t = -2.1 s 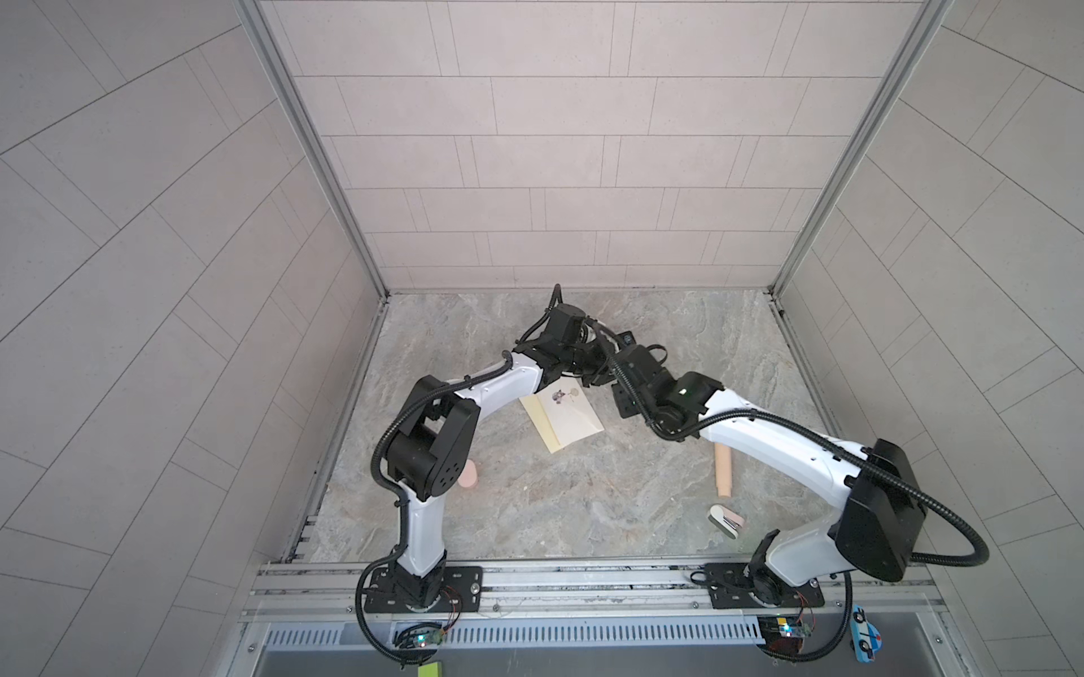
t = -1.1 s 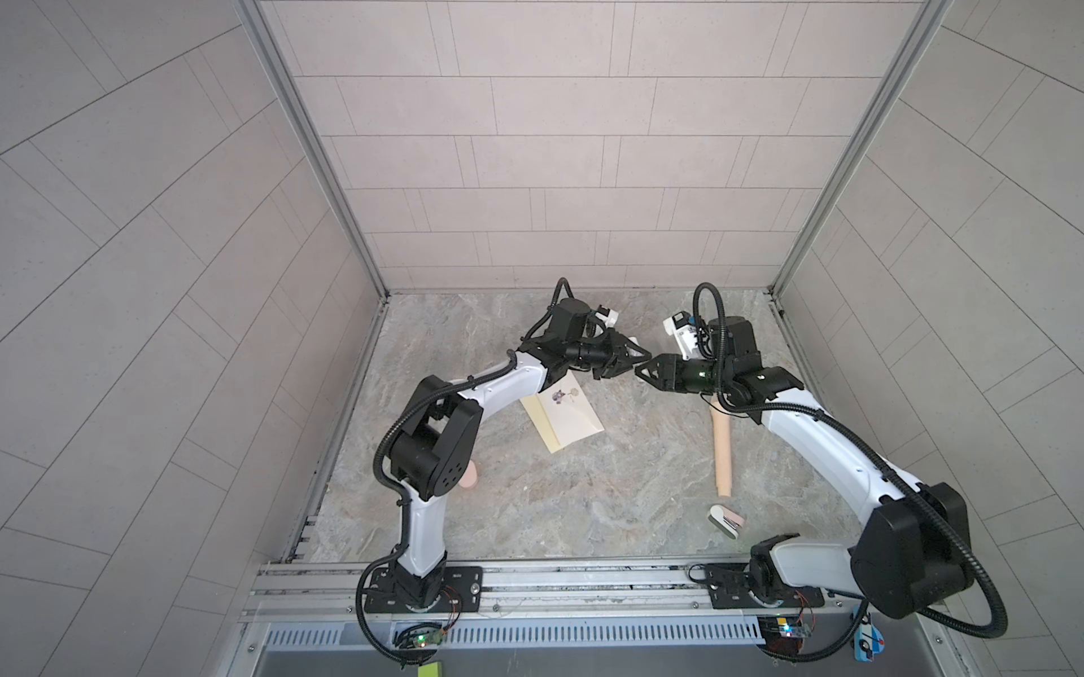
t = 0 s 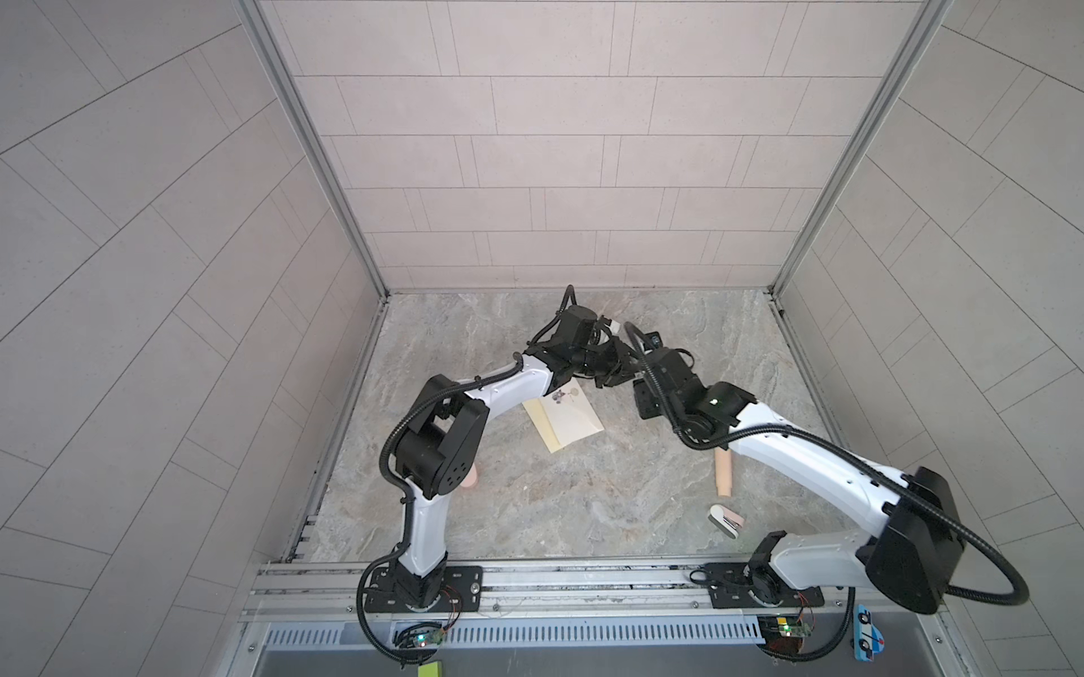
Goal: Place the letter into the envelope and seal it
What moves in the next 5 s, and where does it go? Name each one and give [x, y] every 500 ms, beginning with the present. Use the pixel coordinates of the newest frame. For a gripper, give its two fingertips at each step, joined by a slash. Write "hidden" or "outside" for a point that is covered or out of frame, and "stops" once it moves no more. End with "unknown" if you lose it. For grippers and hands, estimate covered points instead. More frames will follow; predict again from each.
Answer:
left gripper: [637, 372]/[639, 364] [611, 417]/[620, 407] [613, 430]/[622, 418] [629, 437]/[624, 425] [635, 437]/[621, 424] [640, 436]/[619, 422] [638, 426]/[614, 414] [609, 390]/[588, 386] [572, 375]/[558, 374] [570, 397]/[558, 391] [569, 415]/[559, 405]
right gripper: [639, 399]/[637, 383] [701, 394]/[705, 377] [686, 409]/[691, 395] [684, 413]/[689, 398] [682, 413]/[687, 398] [681, 414]/[686, 399] [681, 412]/[684, 397] [667, 406]/[668, 391] [638, 407]/[635, 393] [631, 415]/[627, 401] [625, 421]/[620, 407]

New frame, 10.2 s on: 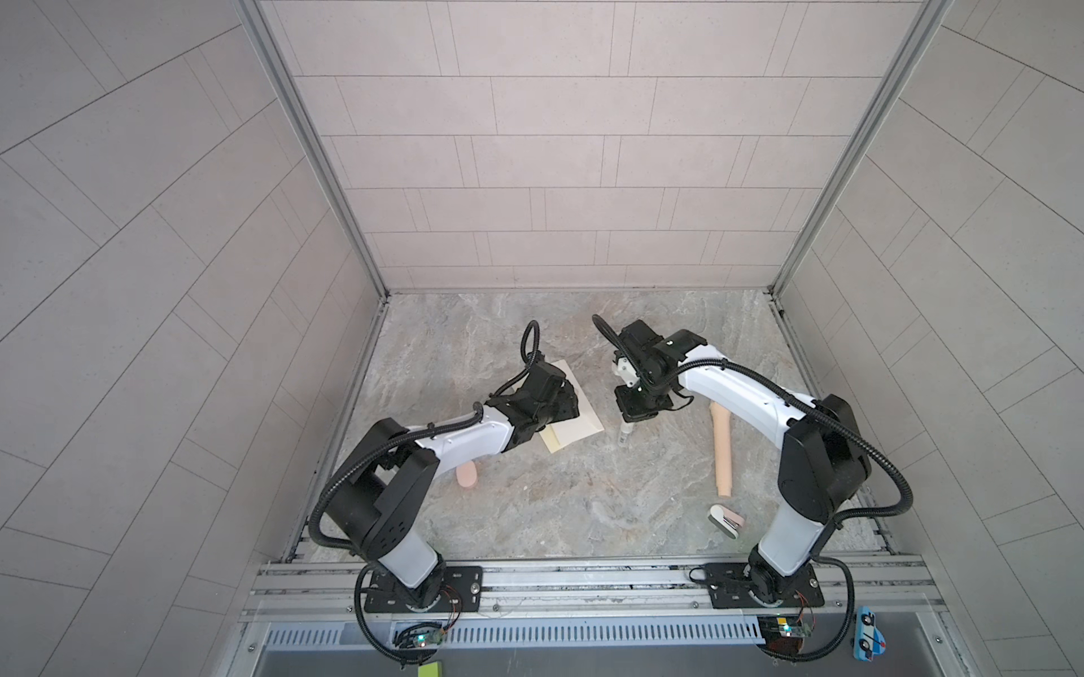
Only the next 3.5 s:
left gripper: [578, 415]/[569, 403] [597, 418]/[599, 401] [566, 416]/[565, 390] [412, 405]/[417, 391] [405, 400]/[418, 391] [407, 398]/[443, 390] [408, 396]/[470, 385] [408, 394]/[471, 383]
right gripper: [628, 420]/[623, 408] [647, 421]/[639, 404] [699, 398]/[702, 381] [719, 431]/[743, 427] [710, 410]/[758, 410] [703, 394]/[766, 398] stops

